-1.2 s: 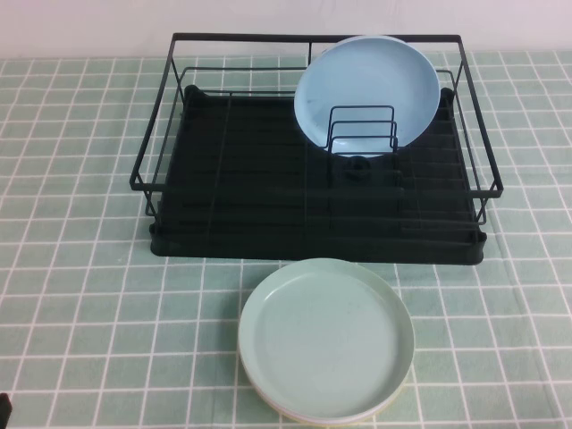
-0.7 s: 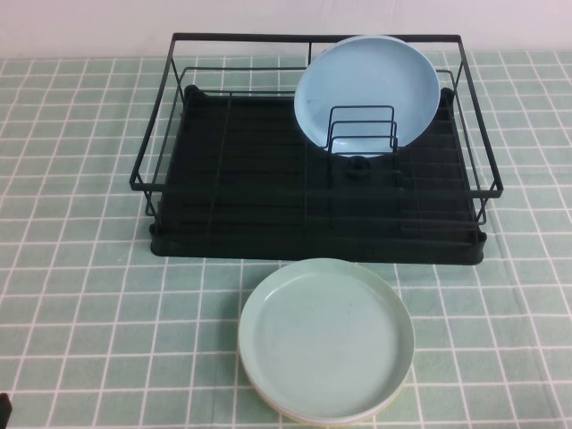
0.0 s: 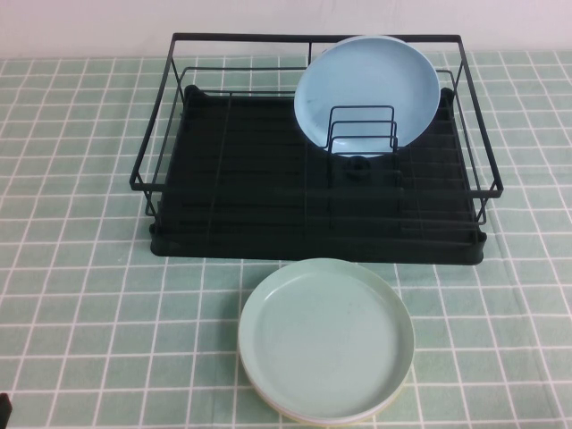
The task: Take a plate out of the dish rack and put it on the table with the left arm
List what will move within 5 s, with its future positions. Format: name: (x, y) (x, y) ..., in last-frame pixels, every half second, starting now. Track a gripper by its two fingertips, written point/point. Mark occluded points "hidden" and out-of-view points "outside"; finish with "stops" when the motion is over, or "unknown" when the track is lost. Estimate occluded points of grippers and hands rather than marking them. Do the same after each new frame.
light blue plate: (366, 97) (366, 97) (366, 97) (366, 97) (366, 97) (366, 97) (366, 97) (366, 97) (366, 97) (372, 80) (376, 42)
robot's left gripper: outside outside outside (16, 329)/(16, 329) (133, 83)/(133, 83) (247, 33)/(253, 39) (286, 22)/(320, 54) (307, 33)/(339, 65) (315, 50)/(346, 77) (327, 62)/(331, 66) outside

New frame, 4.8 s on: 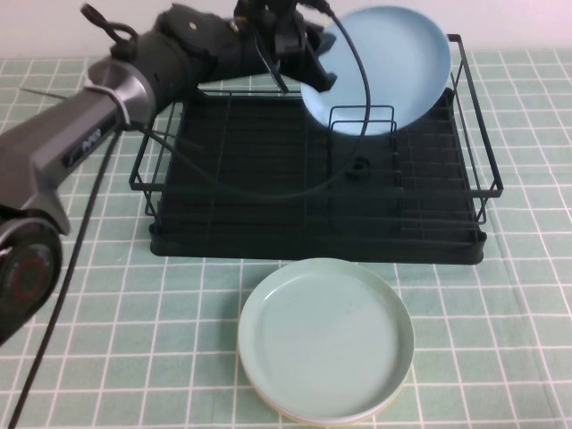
light blue plate: (375, 71) (376, 0) (321, 123) (334, 233) (342, 318) (332, 315) (331, 338) stops
robot's left gripper: (326, 37)/(329, 40) outside (248, 151)/(250, 151) (256, 280)/(258, 280) (276, 289)/(279, 290) (262, 282)/(277, 286) (251, 311)/(276, 321) (206, 226)/(212, 231) (90, 216)/(90, 216) (62, 352)/(63, 353) outside

